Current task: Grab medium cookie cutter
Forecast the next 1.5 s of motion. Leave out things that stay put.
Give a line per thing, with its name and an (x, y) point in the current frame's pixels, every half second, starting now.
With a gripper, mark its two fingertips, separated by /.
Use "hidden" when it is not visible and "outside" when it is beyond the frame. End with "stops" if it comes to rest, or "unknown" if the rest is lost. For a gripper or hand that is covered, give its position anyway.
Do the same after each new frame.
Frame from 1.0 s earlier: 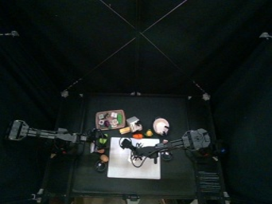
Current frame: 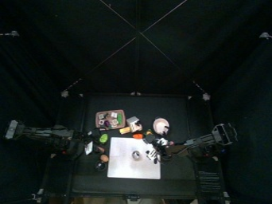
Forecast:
robot's left gripper: (104, 145)/(104, 154) (98, 140)/(101, 148) (97, 153)/(101, 162) (96, 157)/(101, 165)
robot's right gripper: (145, 152)/(151, 145) (148, 152)/(153, 145) (150, 151)/(156, 143) (153, 150)/(159, 143)

